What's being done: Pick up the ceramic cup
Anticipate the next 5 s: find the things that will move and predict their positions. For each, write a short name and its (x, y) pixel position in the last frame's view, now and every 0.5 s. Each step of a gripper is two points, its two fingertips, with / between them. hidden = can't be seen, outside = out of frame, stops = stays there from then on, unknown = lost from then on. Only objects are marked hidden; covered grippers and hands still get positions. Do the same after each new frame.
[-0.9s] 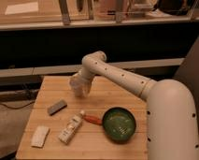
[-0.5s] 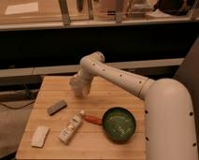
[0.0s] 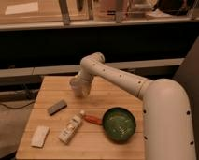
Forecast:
white ceramic cup: (77, 87) (77, 87) (77, 87) (77, 87) (77, 87) (76, 87) (76, 87) (76, 87) (76, 87) (76, 85) (76, 82)
robot's right gripper: (85, 96)/(72, 83) (86, 97)/(72, 84) (86, 97)/(73, 84) (86, 97)/(74, 84) (86, 97)/(73, 85) (86, 97)/(73, 85) (86, 97)/(73, 85) (82, 94)/(76, 89) (79, 92)/(78, 91) (81, 90)/(80, 89) (81, 88)/(80, 88)

